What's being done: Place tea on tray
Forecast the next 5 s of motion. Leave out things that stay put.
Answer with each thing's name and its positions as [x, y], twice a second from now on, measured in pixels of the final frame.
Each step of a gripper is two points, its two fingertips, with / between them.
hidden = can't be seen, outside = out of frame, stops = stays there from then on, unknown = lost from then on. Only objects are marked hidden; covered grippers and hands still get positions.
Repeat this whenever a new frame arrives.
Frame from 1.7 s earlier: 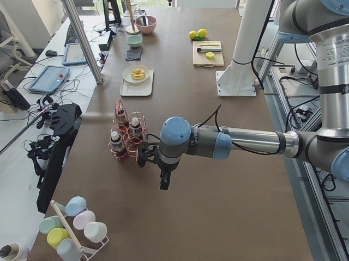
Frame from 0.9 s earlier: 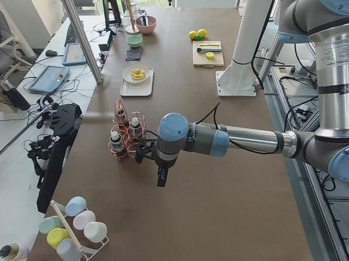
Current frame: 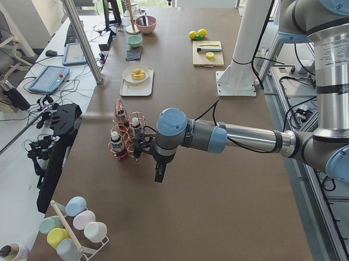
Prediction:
robot's left gripper: [158, 179]/[162, 159] [158, 178]/[162, 159] [160, 179]/[164, 160] [163, 181]/[166, 161] [159, 172]/[162, 153] [150, 146]/[151, 128] [142, 125]/[142, 110] [134, 126]/[136, 112] [134, 127]/[136, 115] [136, 126]/[138, 116] [136, 124]/[137, 120]

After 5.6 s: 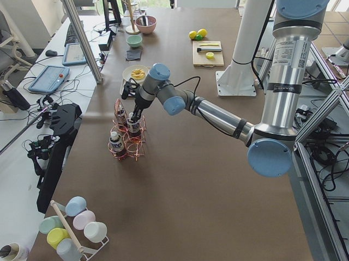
tea bottle with white cap: [134, 127] [134, 116] [134, 105] [142, 87] [152, 71] [166, 70] [173, 71] [178, 72] stops
robot's left gripper: [133, 121]/[134, 116] [126, 112]/[127, 107] [130, 98]/[132, 92] [134, 74]/[135, 69] [149, 60]/[150, 56] [164, 60]/[165, 57] [174, 61]/[174, 58] [177, 63]/[178, 60] stops

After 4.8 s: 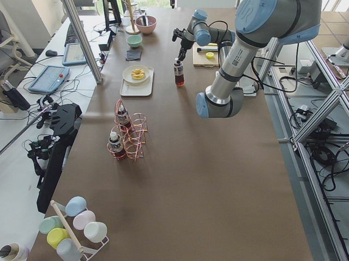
tea bottle with white cap: [179, 73] [180, 73] [181, 74] [181, 74] [181, 74] [181, 74] [181, 74] [181, 74] [181, 74] [179, 72] [167, 71]
robot's left gripper: [178, 64]/[178, 61] [179, 64]/[180, 61] [180, 65]/[180, 60] [176, 61]/[177, 54] [165, 65]/[167, 56] [157, 73]/[159, 64] [152, 85]/[155, 74] [149, 95]/[153, 83] [149, 95]/[152, 83] [150, 96]/[153, 84] [156, 110]/[158, 97]
robot's right gripper: [173, 10]/[171, 7] [172, 9]/[170, 7] [169, 8]/[167, 5] [164, 10]/[164, 8] [164, 21]/[166, 20] [170, 38]/[172, 35] [174, 53]/[175, 48] [177, 64]/[177, 58] [178, 66]/[178, 62] [178, 64]/[178, 61] [169, 58]/[169, 55]

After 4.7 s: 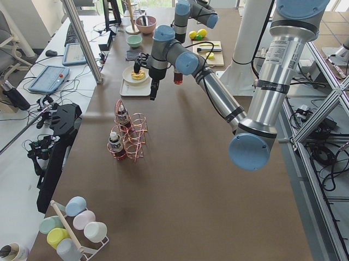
tea bottle with white cap: [178, 71] [161, 71] [144, 71] [140, 75] [135, 78] [134, 80] stops
robot's left gripper: [152, 100]/[154, 87] [159, 119]/[162, 105] [164, 143]/[168, 127] [164, 146]/[168, 129] [164, 149]/[169, 132] [164, 149]/[169, 132] [164, 149]/[169, 132] [167, 149]/[171, 132] [173, 155]/[176, 137] [173, 161]/[175, 142] [169, 164]/[172, 146]
robot's right gripper: [176, 62]/[176, 59] [162, 57]/[162, 54] [140, 62]/[141, 59] [132, 68]/[133, 65] [131, 69]/[132, 66] [131, 70]/[132, 67] [130, 71]/[132, 64] [130, 55]/[132, 48] [141, 32]/[141, 26] [155, 12]/[153, 7] [166, 5]/outside

